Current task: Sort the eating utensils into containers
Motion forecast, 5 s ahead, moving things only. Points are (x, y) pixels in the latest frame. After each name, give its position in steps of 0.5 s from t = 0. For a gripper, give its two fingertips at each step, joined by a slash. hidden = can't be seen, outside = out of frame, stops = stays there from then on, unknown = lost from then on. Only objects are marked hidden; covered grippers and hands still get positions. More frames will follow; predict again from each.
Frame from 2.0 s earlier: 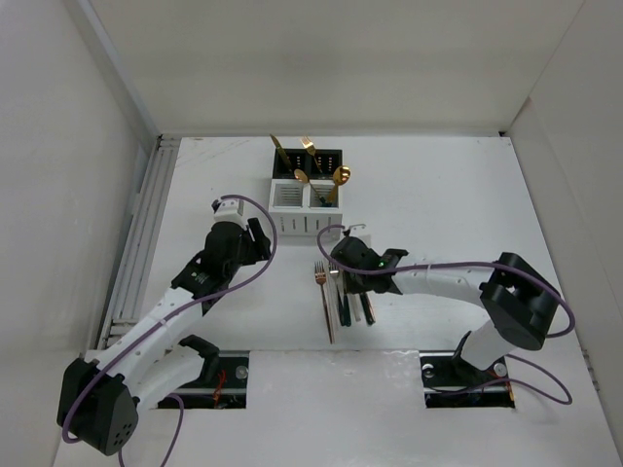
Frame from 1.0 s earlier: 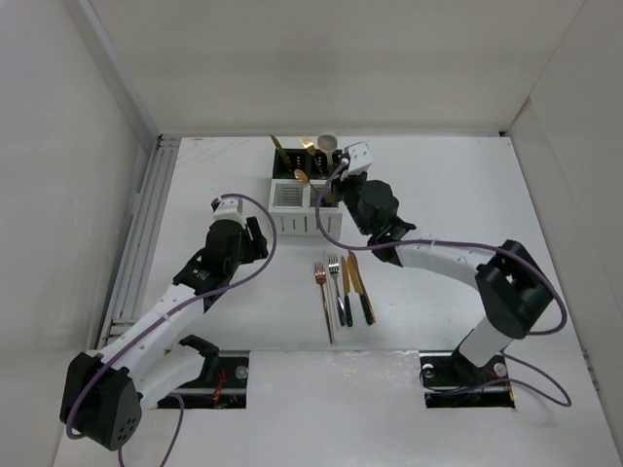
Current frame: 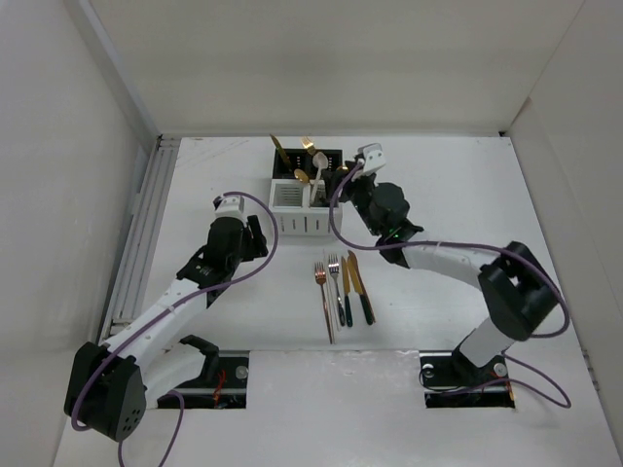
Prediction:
white spoon: (316, 177) (316, 174) (316, 173) (316, 173) hidden hidden hidden hidden hidden hidden (304, 158)
robot's left gripper: (244, 240)/(264, 238) (249, 243)/(267, 241) (252, 238)/(267, 239) (315, 143)/(328, 169) (323, 170)/(332, 193) (312, 171)/(321, 190) (311, 175)/(317, 186) (312, 176)/(314, 180) (312, 173)/(314, 176) (311, 164)/(313, 167) (287, 168)/(290, 170)
robot's right gripper: (322, 169)/(343, 162) (356, 245)/(362, 243) (337, 224)/(357, 219) (349, 192)/(367, 188) (365, 209)/(381, 205) (370, 214)/(386, 210) (371, 218)/(386, 214) (370, 218)/(385, 214) (370, 216)/(384, 213) (367, 217)/(382, 214) (352, 178)/(369, 180)

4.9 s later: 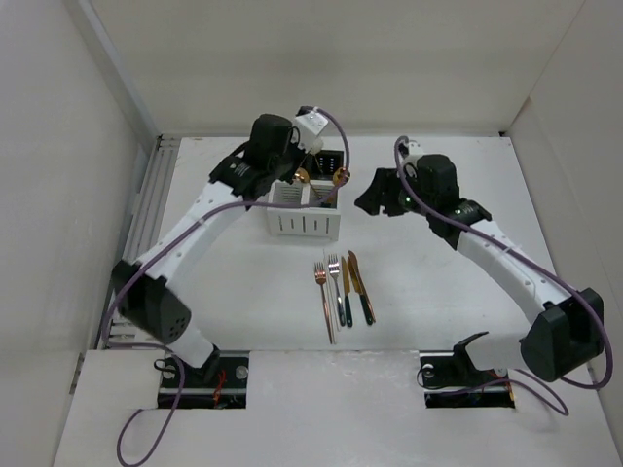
white spoon: (303, 159) (310, 157) (322, 161) (323, 161) (332, 161) (326, 168) hidden hidden (322, 184) (327, 182) (327, 182)
robot's left gripper: (293, 159)/(296, 161) (290, 171)/(293, 174) (303, 178)/(306, 181) (304, 185)/(307, 188) (291, 197)/(322, 227) (227, 221)/(266, 225) (224, 221)/(262, 223) (232, 212)/(256, 210) (239, 205)/(259, 202) (252, 213)/(273, 211) (219, 204)/(244, 199)
robot's right gripper: (355, 202)/(374, 200) (316, 179)/(329, 186) (307, 169)/(317, 181) (303, 169)/(303, 170) (319, 163)/(320, 163) (315, 163)/(316, 163) (310, 178)/(326, 171) (326, 153)/(351, 144) (358, 160)/(385, 154) (362, 159)/(389, 154) (364, 206)/(385, 200)

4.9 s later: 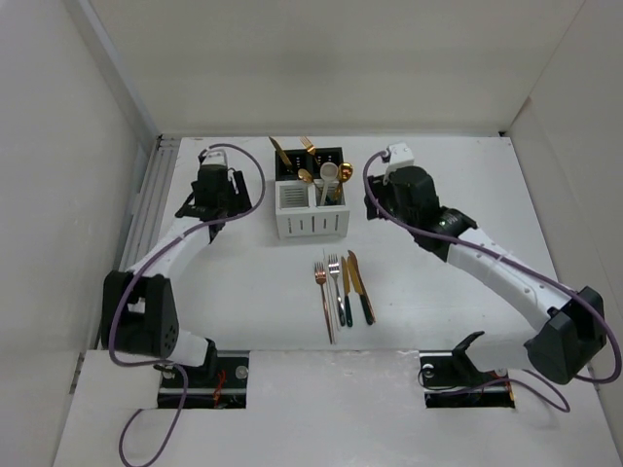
copper knife: (362, 285) (362, 285) (360, 286) (360, 286) (362, 286) (370, 288) (383, 262) (318, 125) (286, 126) (282, 139) (281, 153)
robot's left gripper: (220, 206)/(245, 201) (213, 229)/(241, 224) (214, 233)/(241, 227) (215, 236)/(242, 230) (216, 239)/(243, 233) (215, 239)/(242, 232) (217, 240)/(244, 233) (217, 239)/(244, 233) (217, 235)/(244, 230) stops
robot's right gripper: (365, 199)/(387, 192) (375, 289)/(381, 287) (367, 298)/(374, 296) (362, 300)/(370, 297) (362, 293)/(369, 290) (364, 293)/(364, 293) (384, 272)/(384, 272) (321, 146)/(321, 146) (282, 124)/(282, 124) (288, 153)/(288, 153) (279, 144)/(297, 135)

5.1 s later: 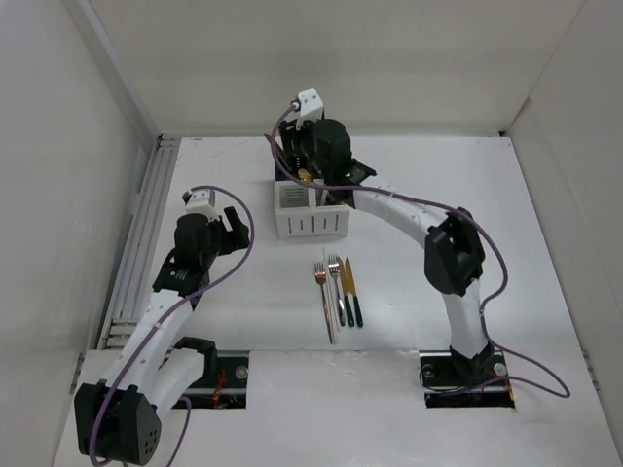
gold knife with dark handle: (353, 292) (353, 292) (354, 292) (356, 292) (354, 277) (360, 208) (306, 118) (282, 126) (294, 146) (302, 153) (302, 153)
robot's left gripper: (220, 231)/(246, 227) (281, 246)/(303, 253) (286, 270)/(305, 275) (281, 264)/(302, 269) (271, 259)/(293, 262) (266, 255)/(291, 258) (235, 240)/(261, 235) (220, 241)/(245, 233) (221, 242)/(246, 233) (227, 241)/(250, 234) (253, 248)/(270, 245)
robot's right gripper: (280, 130)/(300, 120) (317, 214)/(337, 206) (356, 300)/(369, 298) (356, 307)/(365, 306) (358, 301)/(358, 301) (368, 238)/(368, 238) (297, 131)/(297, 131) (285, 139)/(285, 139) (279, 143)/(293, 135) (299, 148)/(322, 135) (347, 294)/(362, 289)

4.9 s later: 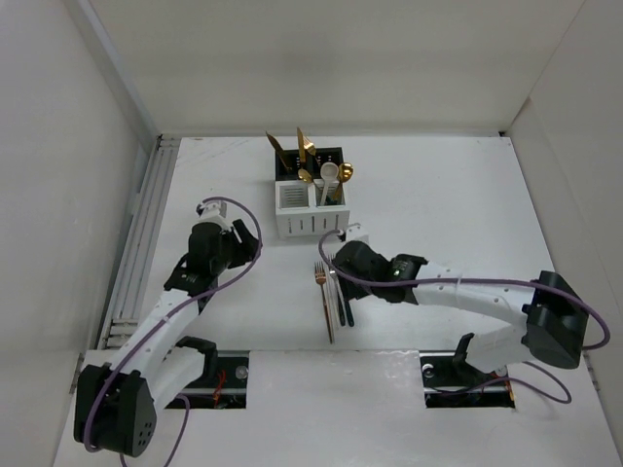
gold knife with dark handle: (346, 291) (346, 291) (347, 291) (348, 270) (338, 161) (289, 131) (282, 137) (288, 150) stops
robot's left gripper: (243, 247)/(260, 242) (278, 262)/(294, 264) (279, 266)/(296, 269) (277, 265)/(295, 268) (262, 256)/(283, 256) (242, 249)/(263, 245) (228, 249)/(249, 242) (248, 243)/(266, 242) (308, 265)/(325, 273) (307, 290)/(320, 294) (311, 299)/(326, 304)
robot's right gripper: (342, 286)/(357, 281) (346, 299)/(356, 297) (344, 303)/(352, 301) (358, 302)/(358, 302) (354, 216)/(355, 215) (294, 124)/(295, 124) (282, 146)/(284, 144) (281, 138)/(301, 126) (327, 187)/(356, 183) (356, 249)/(383, 251) (368, 252)/(394, 257)

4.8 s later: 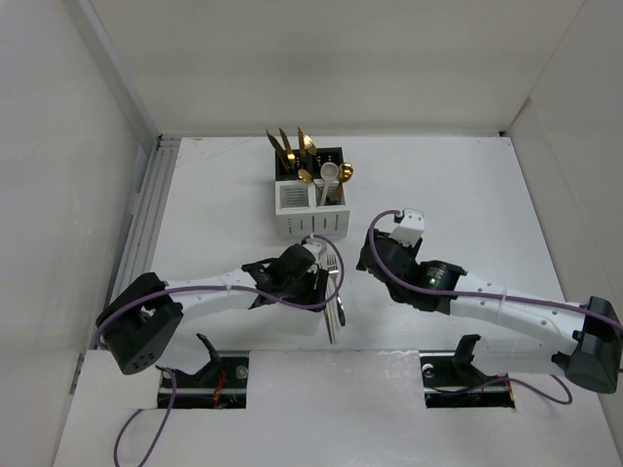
copper fork: (324, 301) (323, 301) (319, 300) (315, 300) (314, 300) (310, 300) (327, 260) (325, 183) (324, 114) (325, 118) (329, 137)
robot's left gripper: (308, 300)/(325, 305) (313, 295)/(328, 300) (316, 293)/(324, 295) (314, 293)/(324, 296) (321, 297)/(323, 298) (312, 295)/(315, 296) (328, 254)/(331, 255) (322, 116)/(325, 117) (322, 107)/(324, 107) (325, 111)/(327, 111) (318, 125)/(325, 126)
robot's right gripper: (363, 249)/(389, 253) (376, 255)/(403, 260) (385, 255)/(412, 261) (389, 254)/(418, 260) (394, 253)/(422, 259) (391, 249)/(421, 253) (396, 217)/(427, 223) (393, 158)/(424, 163) (374, 163)/(401, 163) (375, 159)/(403, 158) (375, 159)/(403, 158)

